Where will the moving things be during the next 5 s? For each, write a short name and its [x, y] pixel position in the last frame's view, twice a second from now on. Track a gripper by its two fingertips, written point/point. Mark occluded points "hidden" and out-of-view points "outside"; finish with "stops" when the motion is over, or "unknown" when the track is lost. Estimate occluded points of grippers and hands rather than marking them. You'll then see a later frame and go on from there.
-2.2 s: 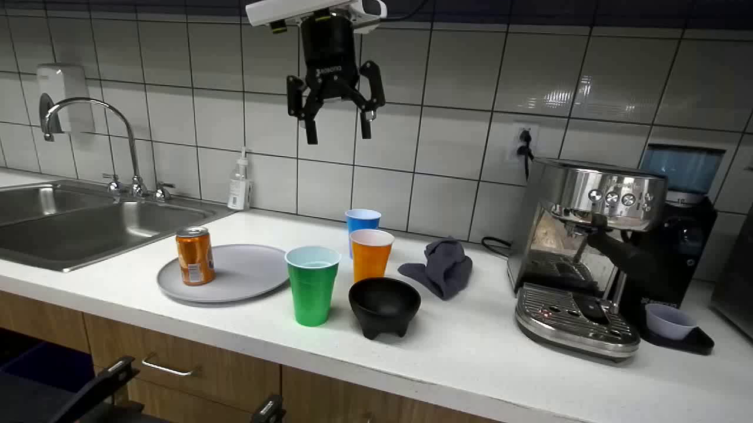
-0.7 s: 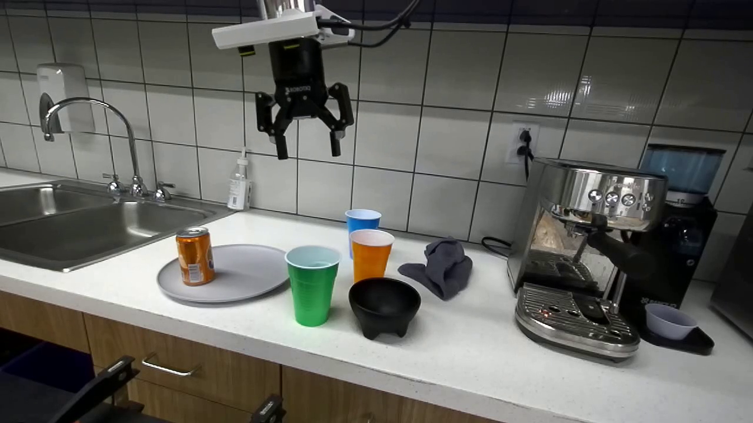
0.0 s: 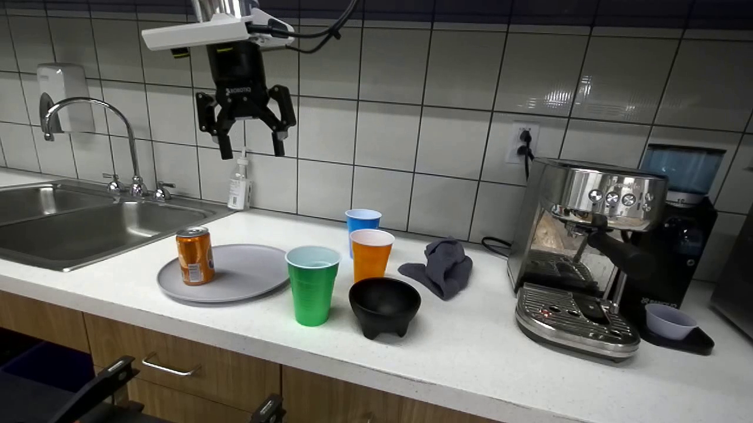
gripper: [280, 156]/[230, 159] [242, 161]/[194, 165] [211, 181]/[166, 182] [197, 202]/[153, 199] [196, 212]/[154, 209] [198, 219]/[160, 214] [207, 229]/[172, 224] [208, 236]/[173, 231] [210, 238]/[176, 233] [208, 240]/[175, 234] [201, 245]/[177, 241]

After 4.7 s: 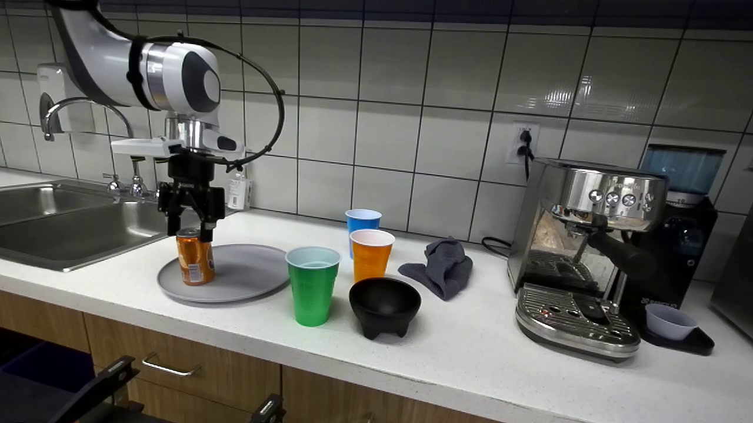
orange soda can: [195, 256] [193, 256] [188, 253] [170, 239] [145, 234] [127, 239] [120, 246] [111, 251] stops
gripper: [207, 241]/[174, 236] [199, 245]/[177, 241] [194, 241]/[173, 237] [179, 226]/[156, 222] [150, 222]/[125, 218] [133, 230]/[107, 225] [128, 235]/[102, 230] [133, 229]/[96, 223] [135, 223]/[97, 215] [148, 205]/[112, 198] [173, 195]/[137, 189]

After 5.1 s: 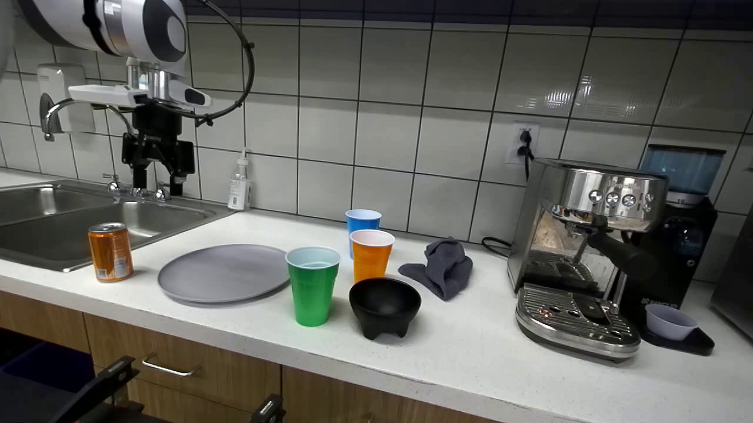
gripper: [177, 195]/[142, 188] [216, 193]/[181, 187] [254, 191]/[220, 186] [257, 191]/[223, 185] [257, 191]/[223, 186] [263, 193]/[227, 187] [284, 192]/[248, 188] [312, 197]/[278, 194] [330, 202]/[297, 199] [339, 203]/[307, 201] [347, 206]/[315, 204]

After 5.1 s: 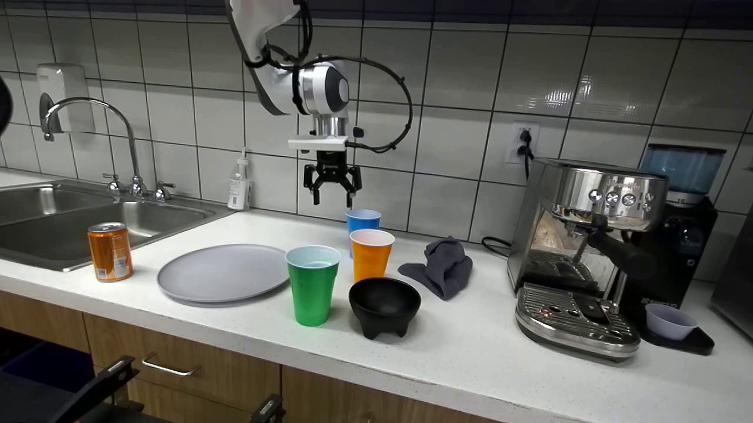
blue plastic cup: [362, 234] [362, 234] [362, 234] [362, 234] [362, 234] [362, 233] [359, 230] [340, 219] [315, 215] [296, 215] [277, 212]
gripper: [349, 208]/[318, 206] [355, 214]/[325, 212] [360, 219]/[330, 218] [362, 219]/[332, 217] [355, 220]/[340, 218] [350, 218]/[349, 218] [350, 214]/[348, 214] [331, 202]/[329, 202] [303, 199]/[302, 199] [284, 197]/[283, 197] [265, 192]/[263, 192]

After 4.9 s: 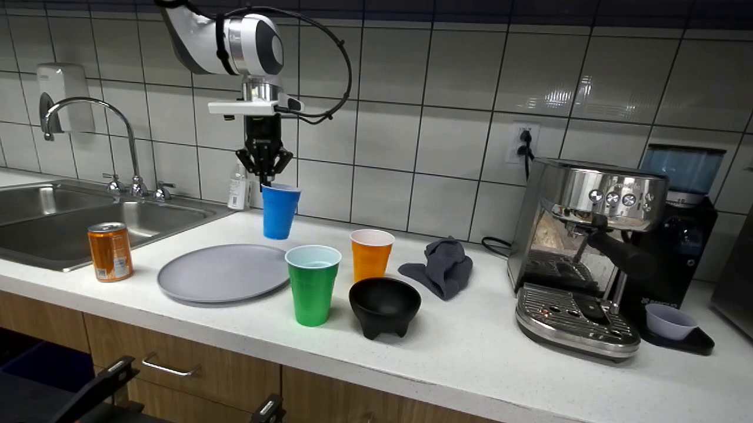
blue plastic cup: [280, 211] [259, 213] [245, 219] [232, 226] [220, 232] stops
gripper: [267, 193]/[265, 193] [246, 192]/[244, 192] [222, 198]/[220, 198] [211, 205]/[209, 205] [205, 212]/[203, 212] [213, 212]/[194, 213] [225, 200]/[186, 201] [237, 191]/[198, 192] [261, 191]/[223, 192] [290, 196]/[253, 196] [319, 203]/[284, 202]

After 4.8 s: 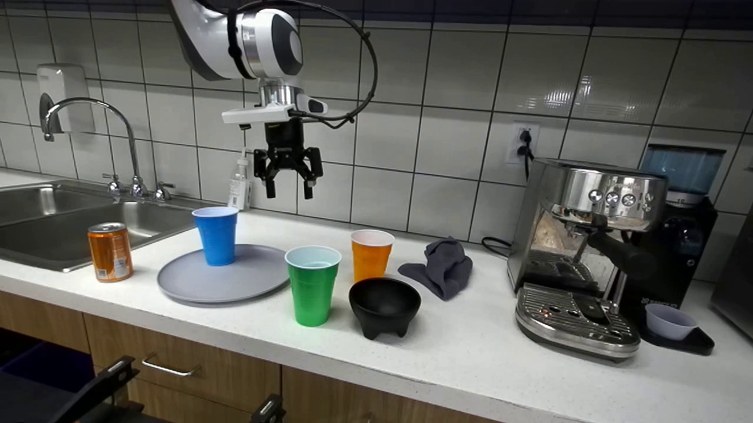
orange plastic cup: [371, 258] [371, 258] [371, 258] [371, 258] [371, 258] [371, 258] [370, 258] [369, 257] [365, 252] [345, 240] [316, 231]
gripper: [308, 199]/[273, 199] [331, 209]/[297, 208] [350, 217]/[318, 215] [356, 225]/[326, 221] [361, 231]/[334, 225] [367, 237]/[341, 231] [364, 242]/[346, 237] [358, 242]/[354, 241] [358, 234]/[357, 234] [338, 221]/[337, 221] [307, 211]/[306, 211]

